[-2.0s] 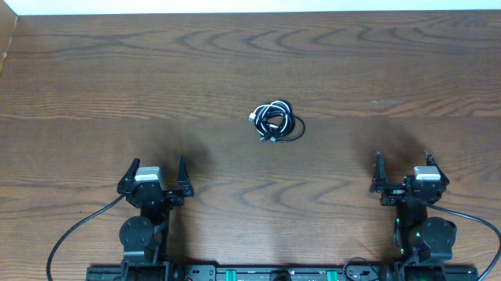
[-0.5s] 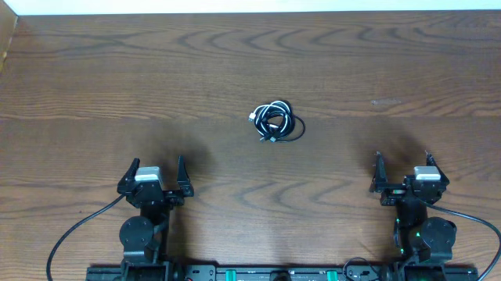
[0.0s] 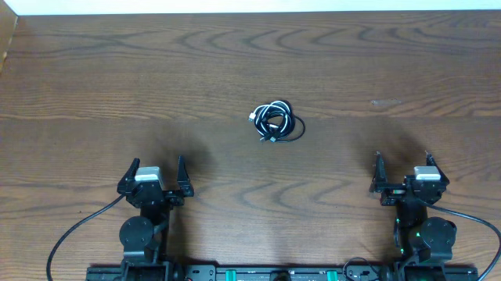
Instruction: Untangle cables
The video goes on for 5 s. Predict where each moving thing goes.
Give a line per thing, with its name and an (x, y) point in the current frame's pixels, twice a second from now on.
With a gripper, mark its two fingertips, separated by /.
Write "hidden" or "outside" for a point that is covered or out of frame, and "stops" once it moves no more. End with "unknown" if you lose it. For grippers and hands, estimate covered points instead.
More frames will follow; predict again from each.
black cable: (278, 123) (278, 123) (278, 123) (278, 123) (278, 123) (278, 123) (278, 123) (278, 123) (277, 126) (276, 122) (280, 107)
white cable: (271, 119) (271, 119) (271, 119) (271, 119) (271, 119) (271, 119) (271, 119) (270, 119) (267, 122) (270, 119) (282, 105)
robot's left gripper: (140, 160)/(181, 158) (140, 160)/(181, 158) (161, 147)/(203, 159) (157, 133)/(202, 147) (182, 124)/(218, 127) (187, 133)/(220, 129) (187, 142)/(220, 136) stops
robot's right gripper: (380, 157)/(426, 156) (380, 157)/(426, 156) (380, 151)/(428, 148) (391, 147)/(449, 135) (360, 115)/(400, 98) (313, 98)/(352, 89) (289, 102)/(308, 93) (272, 118)/(287, 108) (280, 121)/(284, 119) (279, 106)/(279, 106) (271, 80)/(271, 80)

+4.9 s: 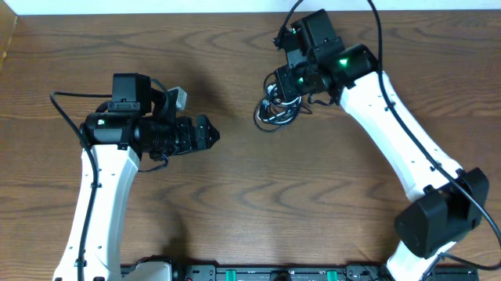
black cable: (279, 107) (286, 107) (293, 107) (299, 109) (304, 117) (304, 117) (304, 117) (304, 117) (304, 117) (303, 115) (297, 115)
white cable: (280, 105) (287, 105) (293, 105) (299, 106) (305, 113) (305, 113) (305, 113) (305, 113) (305, 113) (306, 110) (301, 116)
robot's left gripper: (185, 143)/(218, 136) (185, 143)/(218, 136) (185, 143)/(218, 136) (185, 143)/(218, 136) (189, 141)/(221, 134) (211, 102)/(248, 106) (265, 87)/(297, 98) (283, 98)/(304, 108) (289, 92)/(300, 97) (298, 80)/(300, 81) (316, 8)/(317, 9)
robot's right gripper: (277, 82)/(277, 82) (270, 47)/(270, 47) (302, 31)/(302, 31) (309, 16)/(309, 16) (286, 44)/(319, 45) (353, 40)/(392, 54) (371, 68)/(410, 86) (368, 73)/(405, 91) (367, 75)/(405, 93) (367, 78)/(406, 95) (338, 75)/(376, 87)

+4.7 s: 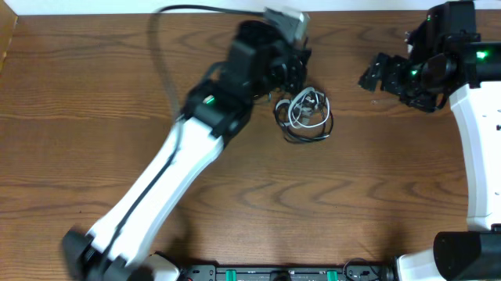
black cable: (302, 114) (294, 116) (286, 110) (284, 100) (293, 98) (286, 94) (277, 94) (275, 94) (273, 95) (270, 99) (259, 114)
white cable: (306, 108) (297, 120) (288, 120) (286, 110) (295, 108) (288, 106) (280, 107) (277, 108) (275, 110) (280, 108) (260, 119)
robot's left gripper: (308, 45)/(310, 45) (319, 5)/(320, 6) (298, 2)/(300, 3) outside outside (256, 7)/(258, 6) outside outside outside (209, 30)/(211, 29) (186, 45)/(187, 44)
robot's right gripper: (359, 81)/(398, 96) (316, 69)/(351, 78) (298, 74)/(329, 80) (283, 82)/(313, 87) (287, 75)/(296, 78) (310, 71)/(310, 71) (308, 70)/(332, 72) (250, 85)/(272, 85) (256, 84)/(256, 84) (321, 73)/(321, 73) (379, 47)/(389, 49)

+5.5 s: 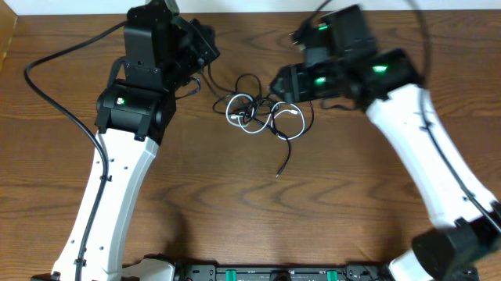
black cable: (262, 109) (265, 103) (277, 90) (299, 73) (281, 71) (261, 106) (252, 94) (252, 93) (250, 97) (253, 98) (251, 104)
white cable: (262, 116) (264, 110) (283, 99) (319, 85) (292, 81) (261, 113) (251, 94) (251, 101) (249, 109) (257, 106) (251, 111)
robot's left gripper: (212, 28)/(213, 27) (230, 15)/(231, 15) (212, 35)/(213, 34) (192, 49)/(193, 48) (169, 69)/(170, 68) (169, 72)/(170, 71) outside outside outside (225, 24)/(225, 23) (197, 42)/(198, 41)
robot's right gripper: (269, 88)/(291, 85) (257, 95)/(267, 94) (310, 71)/(310, 71) (374, 21)/(374, 21) (370, 5)/(370, 5) outside (290, 58)/(326, 54) (248, 76)/(278, 64) (217, 90)/(238, 80) (248, 74)/(254, 72) (295, 40)/(306, 38)

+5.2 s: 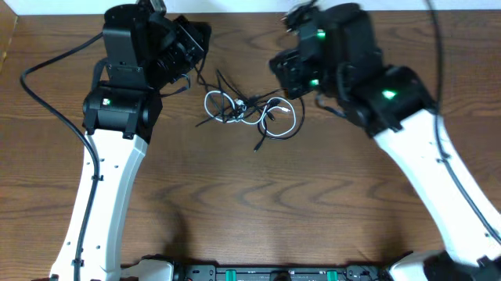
black cable: (250, 107) (252, 105) (252, 105) (252, 108) (254, 114) (255, 119) (254, 117) (253, 116) (253, 116) (253, 116) (252, 121)
white cable: (249, 113) (251, 112) (251, 112) (252, 114) (254, 119) (256, 123) (258, 122) (259, 121) (258, 122) (259, 121) (256, 125)
robot's left gripper: (208, 26)/(209, 25) (219, 25)/(220, 24) (220, 25)/(221, 24) (212, 42)/(213, 41) (186, 69)/(187, 68) (207, 41)/(208, 40) (218, 34)/(219, 33) (218, 35)/(219, 34) (215, 42)/(216, 41) (214, 42)/(215, 41) (192, 67)/(193, 66)
robot's right gripper: (269, 66)/(279, 62) (238, 103)/(246, 98) (233, 99)/(234, 98) (240, 88)/(240, 88) (278, 44)/(278, 44) (273, 67)/(283, 61) (239, 98)/(251, 90) (234, 104)/(235, 103) (234, 103)/(235, 102) (235, 103)/(235, 103) (274, 53)/(274, 53)

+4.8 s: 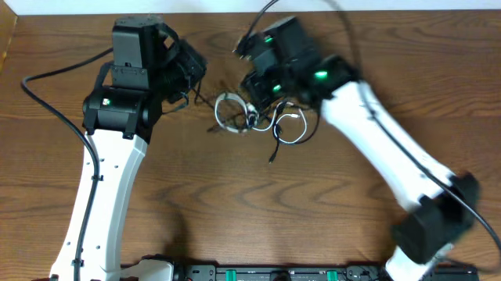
black cable: (254, 116) (253, 121) (253, 120) (253, 120) (253, 120) (253, 120) (253, 120) (253, 120) (254, 120) (268, 112) (287, 103)
white cable: (259, 120) (256, 125) (257, 125) (257, 125) (257, 125) (257, 125) (257, 125) (257, 125) (259, 123) (272, 110) (288, 89)
robot's left gripper: (202, 59)/(203, 58) (194, 62)/(195, 61) (198, 61)/(199, 60) (198, 61)/(199, 60) (199, 62)/(200, 61) (199, 62)/(200, 61) (199, 62)/(200, 61) (199, 62)/(200, 61) (187, 70)/(188, 69) (181, 89)/(182, 88) (183, 93)/(184, 92)
robot's right gripper: (244, 84)/(244, 84) (291, 52)/(296, 49) (244, 96)/(259, 85) (228, 112)/(236, 107) (219, 122)/(229, 116) (232, 122)/(237, 116) (231, 125)/(233, 122) (234, 124)/(234, 124) (235, 119)/(235, 119) (267, 76)/(267, 76) (311, 18)/(311, 18)

